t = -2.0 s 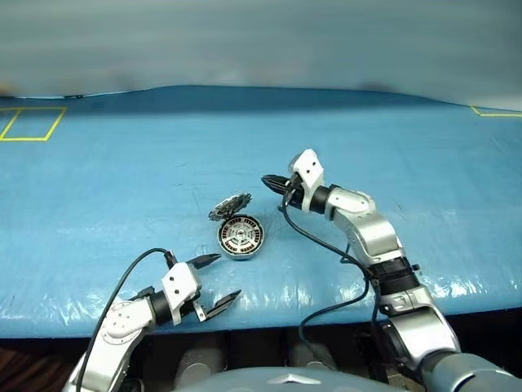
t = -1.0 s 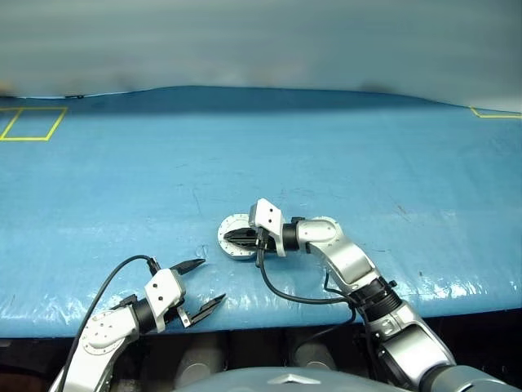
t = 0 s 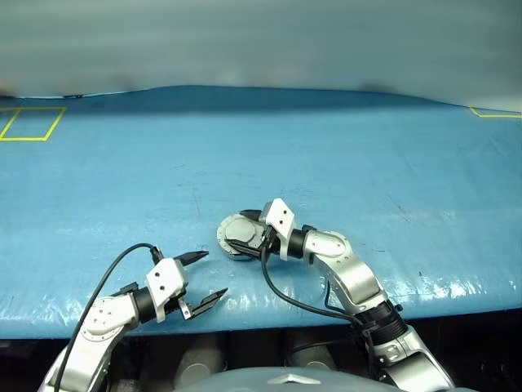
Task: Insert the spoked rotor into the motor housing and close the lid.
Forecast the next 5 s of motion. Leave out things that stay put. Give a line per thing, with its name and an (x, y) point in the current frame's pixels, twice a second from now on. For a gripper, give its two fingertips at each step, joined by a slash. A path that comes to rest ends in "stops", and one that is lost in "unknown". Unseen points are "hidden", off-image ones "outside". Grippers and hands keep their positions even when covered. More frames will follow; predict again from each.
round silver motor lid: (239, 234) (239, 234) (239, 234) (239, 233) (239, 232) (238, 231) (239, 230) (240, 231) (244, 232) (248, 234) (251, 237)
round metal motor housing: (241, 237) (241, 237) (241, 237) (240, 236) (240, 235) (239, 234) (239, 234) (240, 234) (244, 236) (248, 238) (251, 240)
left gripper: (209, 252)/(228, 288) (208, 254)/(228, 290) (208, 256)/(228, 291) (208, 257)/(228, 291) (209, 255)/(229, 289) (210, 254)/(231, 287) (210, 236)/(225, 253) (215, 223)/(218, 225) (223, 225)/(225, 227) (229, 226)/(232, 229) (234, 228)/(236, 231)
right gripper: (224, 240)/(238, 212) (225, 240)/(238, 214) (225, 241)/(237, 216) (226, 240)/(237, 216) (225, 239)/(236, 215) (224, 238)/(234, 213) (225, 238)/(235, 213) (225, 238)/(237, 213) (227, 240)/(242, 215) (231, 237)/(249, 213) (254, 227)/(272, 220)

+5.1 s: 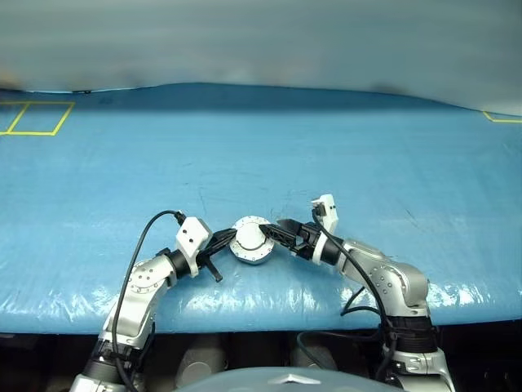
round silver motor lid: (251, 238) (254, 239) (254, 240) (256, 235) (265, 207) (250, 190) (235, 211) (233, 212) (217, 216) (157, 174) (153, 182)
round metal motor housing: (251, 241) (254, 243) (254, 244) (256, 238) (265, 211) (250, 194) (235, 212) (233, 214) (217, 220) (157, 178) (154, 187)
left gripper: (235, 229)/(237, 231) (237, 229)/(240, 231) (237, 230)/(240, 233) (236, 232)/(239, 235) (231, 230)/(238, 235) (230, 210)/(232, 217) (240, 203)/(238, 214) (237, 202)/(236, 212) (214, 203)/(215, 212) (147, 163)/(149, 171) (172, 178)/(181, 193)
right gripper: (259, 225)/(277, 221) (257, 237)/(265, 240) (265, 234)/(267, 243) (270, 228)/(270, 236) (279, 198)/(278, 207) (268, 180)/(267, 191) (251, 198)/(252, 207) (247, 199)/(250, 208) (275, 173)/(277, 183) (290, 175)/(291, 184) (297, 181)/(304, 184)

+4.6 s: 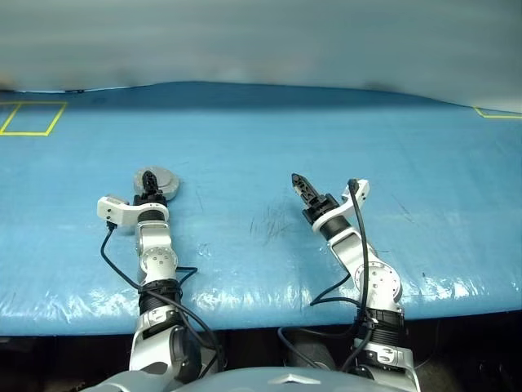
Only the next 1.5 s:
round metal motor housing: (157, 185) (153, 187) (149, 189) (147, 189)
left gripper: (148, 170)/(150, 179) (178, 180)/(188, 196) (208, 191)/(227, 214) (233, 204)/(254, 234)
right gripper: (292, 173)/(294, 183) (298, 183)/(307, 184) (303, 193)/(320, 185) (303, 207)/(323, 194)

